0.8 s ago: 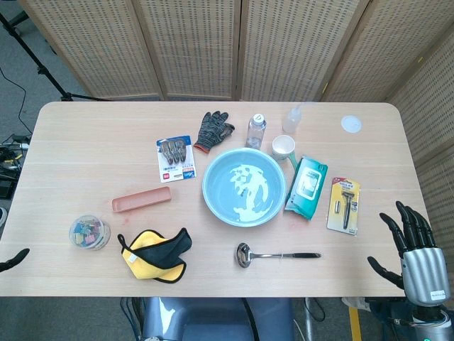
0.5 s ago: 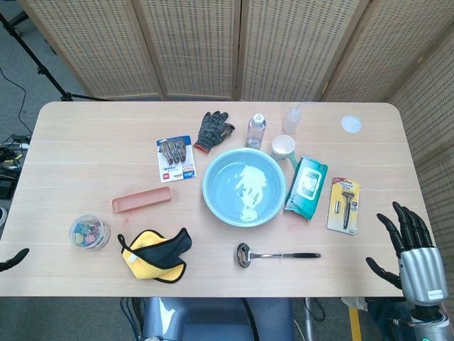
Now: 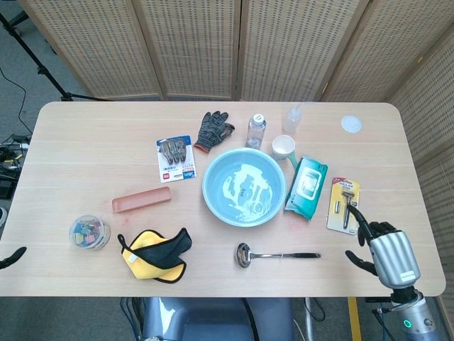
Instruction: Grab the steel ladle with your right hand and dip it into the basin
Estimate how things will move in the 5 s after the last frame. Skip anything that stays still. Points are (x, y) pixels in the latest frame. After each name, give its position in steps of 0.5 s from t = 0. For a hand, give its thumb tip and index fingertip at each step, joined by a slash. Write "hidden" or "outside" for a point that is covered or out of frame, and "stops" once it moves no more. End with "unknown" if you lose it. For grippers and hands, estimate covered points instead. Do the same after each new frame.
right robot hand: (347, 252)/(349, 206) (316, 261)/(306, 220) (300, 261)/(294, 241) (296, 267)/(294, 247) (293, 264)/(293, 249) (297, 262)/(296, 249) (298, 261)/(297, 250) (298, 259)/(297, 251) (297, 258)/(296, 251) (295, 256)/(293, 249) (294, 252)/(292, 245)

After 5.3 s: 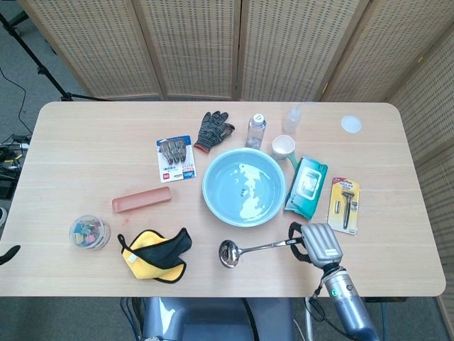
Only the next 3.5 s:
steel ladle: (266, 247) (264, 207) (273, 175) (273, 172) (271, 174) (267, 184) (260, 196) (256, 189)
right robot hand: (292, 244)/(291, 238) (292, 206)/(291, 199) (301, 177)/(298, 170) (299, 173)/(298, 166) (293, 173)/(292, 165) (285, 183)/(284, 175) (283, 194)/(281, 186) (282, 188)/(280, 181)

